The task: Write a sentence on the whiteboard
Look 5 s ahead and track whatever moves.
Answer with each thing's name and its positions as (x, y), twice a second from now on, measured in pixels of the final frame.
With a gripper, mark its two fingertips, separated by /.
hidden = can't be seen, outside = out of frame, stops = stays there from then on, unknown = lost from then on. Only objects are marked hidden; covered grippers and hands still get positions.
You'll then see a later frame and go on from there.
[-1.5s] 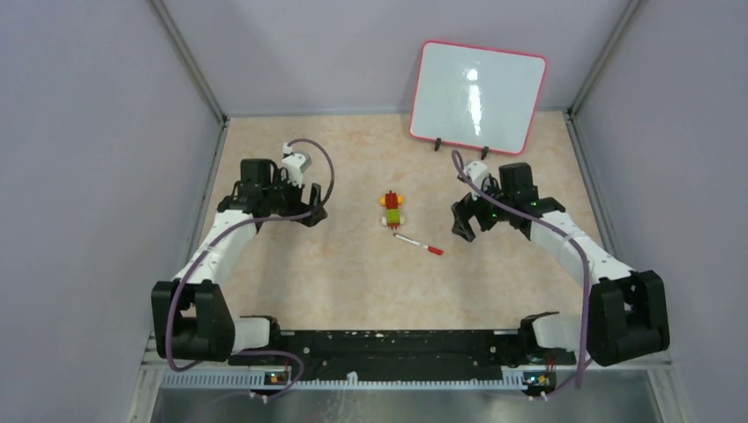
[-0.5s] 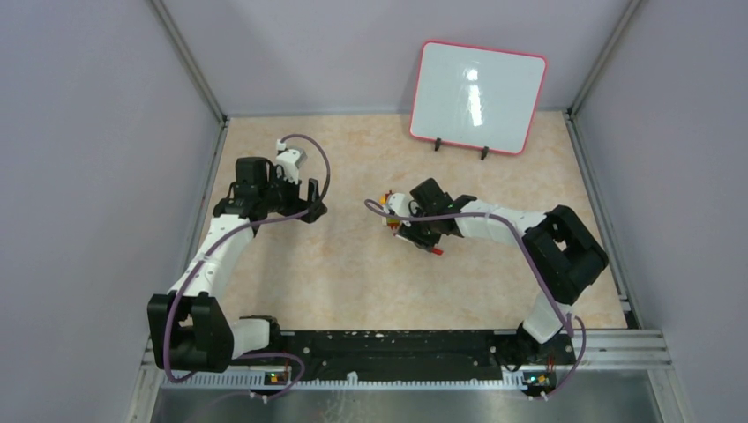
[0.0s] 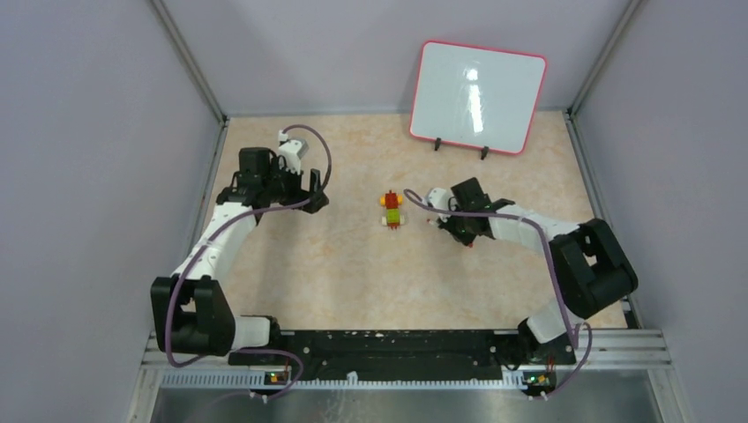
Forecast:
white marker pen: (449, 231) (458, 233) (467, 235) (476, 237) (485, 239) (495, 241) (504, 243) (507, 244) (507, 244) hidden hidden
red marker cap: (466, 243) (475, 246) (484, 249) (493, 251) (501, 254) (510, 257) (519, 260) (522, 261) (522, 261) hidden hidden
red, green and yellow brick toy: (393, 210) (375, 212) (358, 213) (340, 214) (322, 215) (305, 217) (287, 218) (280, 219) stops
robot's left gripper: (302, 191)/(328, 200) (362, 186)/(387, 198) (378, 191)/(405, 203) (357, 192)/(382, 207) (301, 195)/(325, 213) (354, 187)/(356, 217) (324, 196)/(320, 224) (313, 162)/(330, 189) (303, 155)/(335, 167) (298, 150)/(332, 158) (298, 150)/(332, 158)
robot's right gripper: (457, 238)/(458, 237) (516, 247)/(517, 246) (503, 236)/(522, 223) (498, 218)/(518, 206) (487, 206)/(506, 196) (478, 199)/(498, 190) (477, 196)/(496, 187) (460, 172)/(474, 169) (429, 152)/(441, 151) (431, 145)/(438, 145) (436, 147)/(438, 147)

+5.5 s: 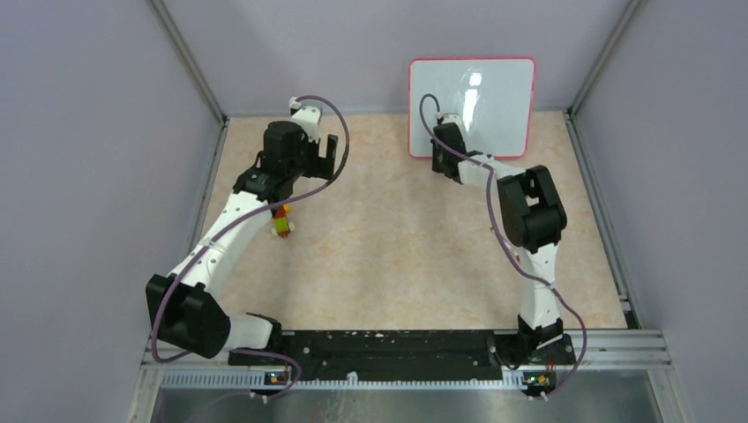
red-framed whiteboard: (471, 107) (440, 139) (407, 173) (413, 187) (413, 187) (413, 188) (414, 189) (416, 194) (419, 206) (422, 215) (421, 215)
robot's left gripper: (298, 151)/(332, 159) (292, 152)/(327, 159) (268, 139)/(306, 142) (266, 141)/(304, 143) (268, 140)/(306, 143) (268, 139)/(306, 142) (268, 139)/(306, 142) (270, 140)/(308, 143) (274, 141)/(311, 144) stops
robot's right gripper: (438, 164)/(440, 164) (424, 198)/(426, 197) (409, 239)/(410, 238) (417, 263)/(427, 255) (438, 233)/(456, 219) (455, 236)/(466, 226) (455, 227)/(460, 223) (463, 231)/(464, 230) (470, 245)/(471, 244) (468, 263)/(476, 250) (490, 247)/(502, 236)

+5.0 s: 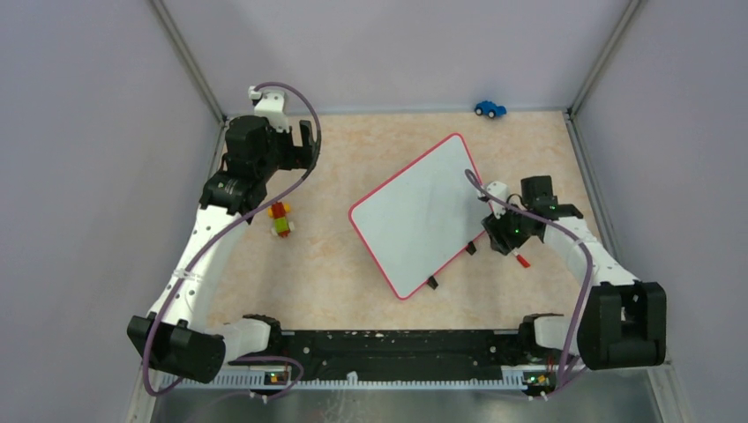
white marker pen: (508, 245) (508, 245) (508, 232) (502, 169) (471, 121) (449, 96) (437, 87) (416, 82) (390, 96) (393, 145) (415, 164)
red marker cap: (522, 261) (522, 261) (524, 247) (517, 186) (483, 147) (456, 126) (440, 118) hidden hidden hidden hidden
robot's left gripper: (278, 141)/(315, 144) (281, 141)/(317, 145) (282, 142)/(318, 146) (286, 116)/(322, 123) (347, 113)/(369, 128) (410, 122)/(430, 132) (436, 113)/(451, 118) (432, 112)/(433, 112) (387, 121)/(388, 122) (383, 165)/(383, 166) (396, 182)/(396, 183)
robot's right gripper: (492, 246)/(503, 236) (502, 248)/(508, 243) (506, 243)/(506, 243) (500, 153)/(500, 153) (466, 107)/(466, 107) (452, 88)/(452, 88) (435, 83)/(435, 83) (424, 84)/(437, 84) (442, 131)/(458, 119) (432, 165)/(441, 155) (421, 168)/(427, 161)

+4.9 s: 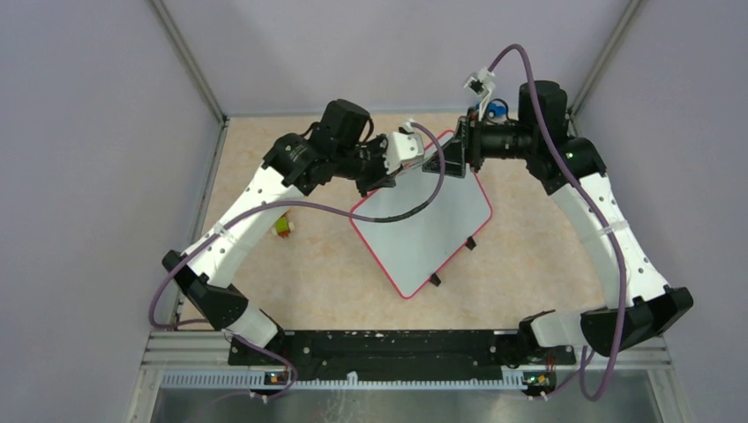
white marker pen: (415, 164) hidden hidden (425, 175) (422, 173) (422, 177) (420, 182) stops
robot's left gripper: (394, 181)/(395, 182) (403, 186)/(403, 188) (403, 188)/(404, 189) (397, 171)/(402, 199) (379, 152)/(389, 180) (391, 168)/(396, 188) (400, 188)/(401, 190) (395, 186)/(396, 187) (398, 190)/(398, 192) stops
robot's right gripper: (422, 167)/(429, 159) (414, 175)/(417, 172) (415, 181)/(416, 180) (417, 181)/(417, 180) (423, 169)/(423, 169) (419, 174)/(419, 174) (413, 181)/(413, 181) (412, 188)/(418, 185) (413, 193)/(413, 191) stops

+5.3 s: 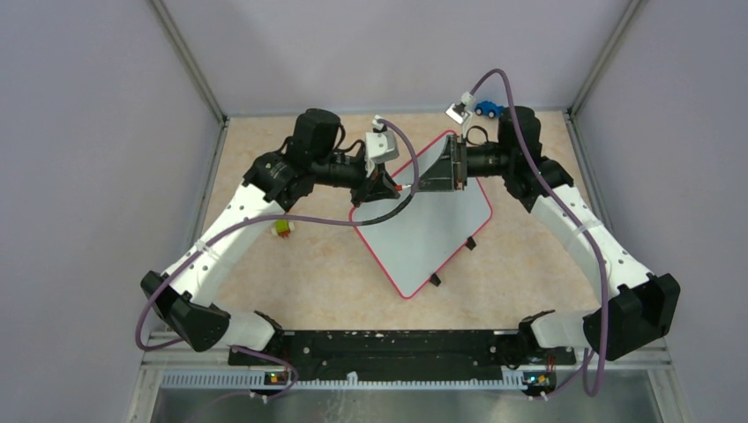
white marker pen: (418, 186) (419, 186) (436, 176) (452, 172) (457, 188) (455, 202) (451, 207) stops
red marker cap: (394, 188) (395, 189) (369, 178) hidden hidden hidden (313, 236) stops
robot's left gripper: (400, 192)/(400, 194) (398, 194)/(399, 196) (371, 182)/(372, 184) (323, 165)/(324, 166) (310, 218)/(312, 219) (311, 233)/(312, 234) (309, 234)/(318, 237) (315, 180)/(332, 186) (366, 163)/(375, 169) (392, 184)/(396, 187) (398, 190)/(398, 191)
robot's right gripper: (411, 188)/(412, 187) (413, 188)/(413, 188) (439, 170)/(440, 170) (453, 173)/(453, 172) (459, 188)/(460, 188) (453, 204)/(453, 203) (450, 207)/(451, 206) stops

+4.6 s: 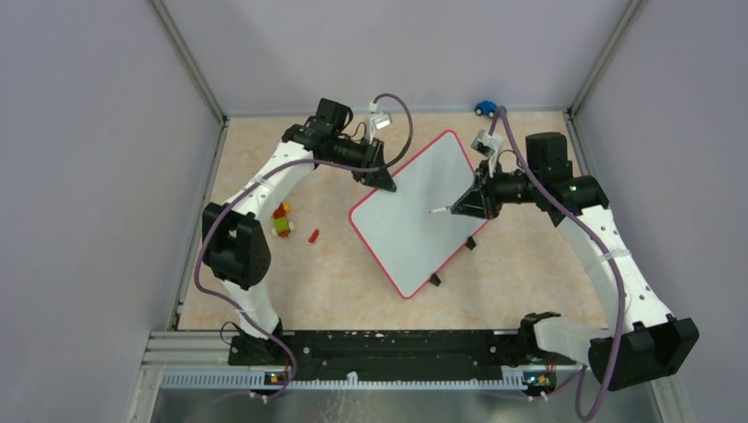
white marker pen: (452, 208) (451, 212) (442, 218) (409, 218) (389, 213) (381, 207) stops
robot's left gripper: (394, 186)/(396, 188) (398, 190)/(398, 191) (391, 186)/(398, 193) (348, 190)/(357, 197) (350, 192)/(356, 196) (354, 194)/(356, 195) stops
robot's right gripper: (452, 208)/(452, 208) (452, 211)/(452, 211) (444, 218)/(444, 217) (408, 216)/(408, 215) (384, 213)/(384, 212) (379, 206)/(379, 205) stops

